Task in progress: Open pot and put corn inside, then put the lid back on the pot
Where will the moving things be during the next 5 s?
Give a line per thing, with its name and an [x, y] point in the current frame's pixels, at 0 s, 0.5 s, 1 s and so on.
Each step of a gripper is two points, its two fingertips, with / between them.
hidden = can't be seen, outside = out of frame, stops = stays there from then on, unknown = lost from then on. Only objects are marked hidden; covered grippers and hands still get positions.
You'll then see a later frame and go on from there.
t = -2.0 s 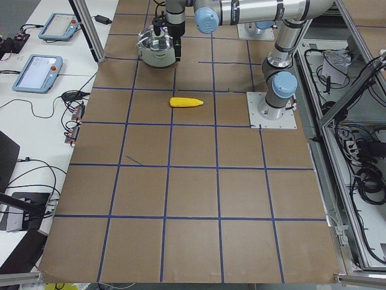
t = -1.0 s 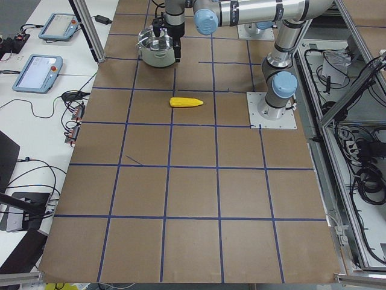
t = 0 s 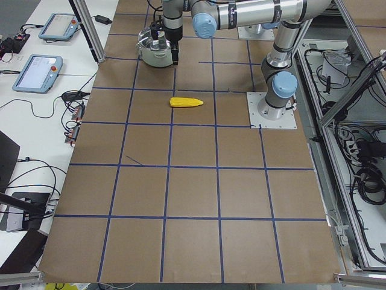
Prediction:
yellow corn cob: [186, 102] [186, 102] [186, 102] [186, 102] [186, 102] [186, 102] [186, 102] [185, 102] [184, 101] [183, 100] [177, 85]
glass pot lid: [158, 36] [158, 36] [158, 36] [158, 36] [158, 36] [158, 36] [158, 36] [158, 35] [158, 29] [158, 24] [160, 8]
robot's left gripper: [175, 66]/[175, 54] [167, 80]/[170, 68] [168, 98]/[171, 85] [176, 104]/[178, 91] [180, 105]/[180, 93] [179, 107]/[178, 94] [180, 108]/[179, 95] [182, 108]/[180, 96] [182, 106]/[181, 100] [178, 103]/[177, 99] [171, 88]/[170, 84]
robot's right gripper: [165, 16]/[165, 7] [160, 29]/[160, 19] [157, 32]/[157, 22] [156, 34]/[156, 24] [155, 36]/[155, 27] [155, 36]/[155, 29] [155, 36]/[155, 31] [155, 35]/[155, 30] [155, 33]/[155, 28] [155, 22]/[155, 17] [157, 3]/outside

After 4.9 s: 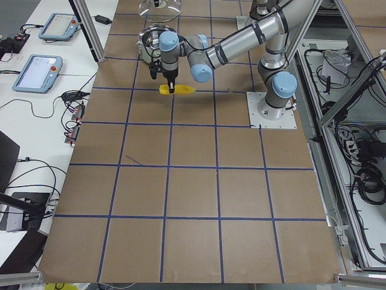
yellow corn cob: [177, 89] [176, 62] [176, 35] [172, 30] [169, 29] [164, 26] [161, 30] [159, 38] [158, 43] stops
robot's left gripper: [172, 92]/[171, 88] [169, 57]/[168, 53] [171, 39]/[170, 36] [167, 35]/[166, 31] [164, 33]/[163, 30] [157, 28]/[156, 25] [159, 30]/[157, 21] [160, 36]/[162, 24] [167, 50]/[171, 38] [178, 70]/[179, 56] [180, 69]/[179, 54]
robot's right gripper: [157, 6]/[156, 1] outside outside outside outside outside outside outside outside outside outside

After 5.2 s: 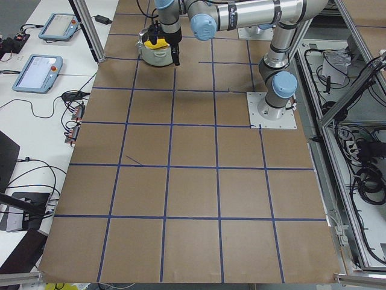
glass pot lid: hidden hidden hidden [164, 18] [162, 26] [159, 30] [159, 33] [158, 34] stops
robot's left gripper: [177, 64]/[177, 49] [174, 55]/[175, 40] [176, 58]/[175, 45] [177, 61]/[176, 49] [177, 61]/[176, 49] [177, 60]/[175, 48] [178, 58]/[176, 45] [176, 57]/[175, 45] [176, 59]/[175, 47] stops
robot's right gripper: outside [170, 6]/[170, 2] [166, 10]/[165, 5] [162, 17]/[162, 13] [160, 24]/[159, 19] [157, 27]/[157, 23] [157, 30]/[157, 26] [156, 32]/[156, 28] [156, 33]/[156, 29] [155, 33]/[155, 29] [152, 32]/[152, 28]

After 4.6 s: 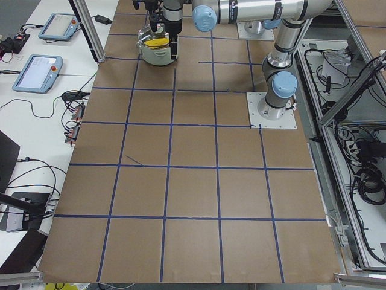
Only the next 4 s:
robot's right gripper: [154, 33]/[154, 28] [152, 33]/[151, 28] [153, 34]/[152, 29] [153, 35]/[152, 26] [152, 31]/[151, 22] [151, 18]/[150, 9] [155, 6]/outside [168, 2]/outside outside

